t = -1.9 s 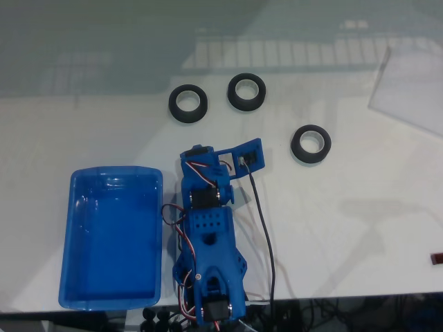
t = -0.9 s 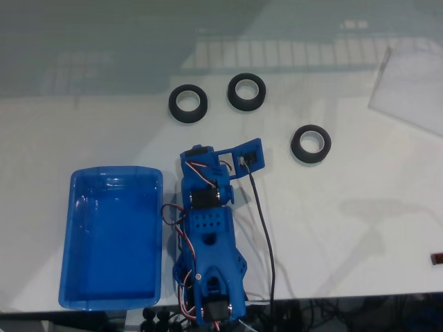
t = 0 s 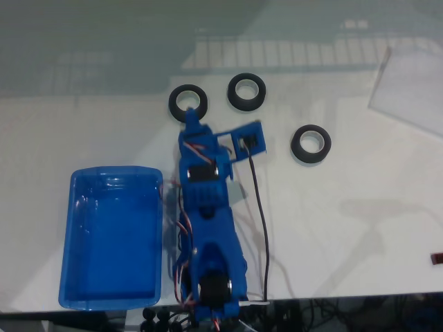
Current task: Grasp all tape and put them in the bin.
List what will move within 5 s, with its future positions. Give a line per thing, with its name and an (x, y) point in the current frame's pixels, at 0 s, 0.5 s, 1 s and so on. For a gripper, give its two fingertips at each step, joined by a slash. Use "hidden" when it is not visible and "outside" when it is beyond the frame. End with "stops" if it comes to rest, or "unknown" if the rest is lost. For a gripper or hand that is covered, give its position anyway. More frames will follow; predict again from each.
black tape roll: (188, 104) (188, 104) (188, 104) (190, 103) (144, 104) (94, 155) (95, 195) (116, 205) (132, 216) stops
gripper: (199, 142)/(195, 114) (197, 119)/(191, 92) (198, 127)/(192, 105) (197, 122)/(196, 119) (167, 95)/(165, 91) (105, 175)/(100, 173) (106, 197)/(94, 194) (105, 192)/(78, 179) (150, 105)/(136, 65) (215, 71)/(228, 33) (241, 95)/(260, 67)

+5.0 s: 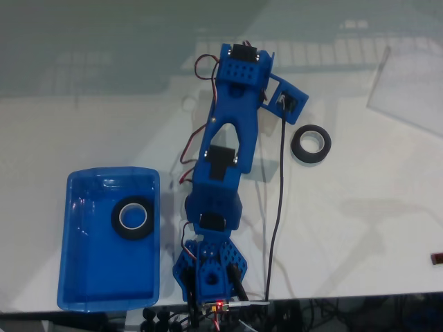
black tape roll: (246, 92) (246, 92) (246, 92) (240, 92) (165, 41) (81, 167) (84, 196) (100, 208) (110, 215) stops
gripper: (241, 95)/(260, 67) (237, 107)/(253, 85) (232, 115)/(243, 98) (232, 113)/(234, 110) (161, 63)/(160, 58) (98, 176)/(94, 173) (103, 203)/(98, 201) (97, 200)/(66, 186) (107, 154)/(82, 127) (241, 92)/(268, 71) (282, 123)/(310, 114)

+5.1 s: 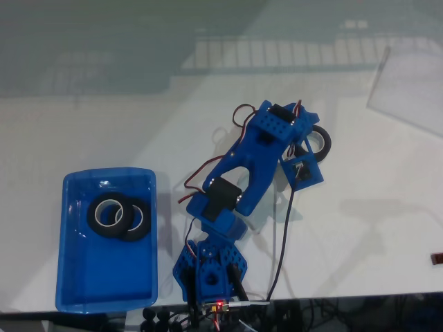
black tape roll: (311, 144) (311, 144) (312, 144) (309, 140) (258, 57) (186, 104) (110, 187) (78, 226) (71, 226) (76, 241) (78, 243)
gripper: (285, 129)/(312, 121) (289, 149)/(315, 148) (290, 148)/(312, 147) (292, 145)/(295, 145) (259, 65)/(262, 62) (121, 110)/(118, 106) (101, 206)/(96, 205) (96, 229)/(91, 228) (89, 227)/(83, 226) (79, 223)/(56, 217) (89, 147)/(71, 132)

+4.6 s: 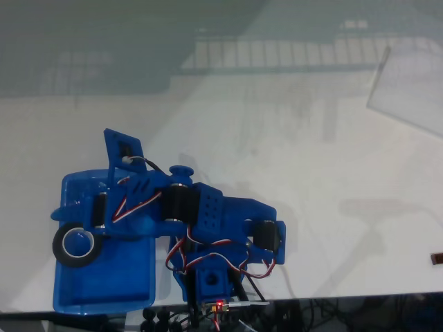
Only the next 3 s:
gripper: (77, 221)/(52, 215) (112, 117)/(99, 102) (199, 105)/(199, 105) (204, 133)/(204, 133) (204, 137)/(204, 137) stops

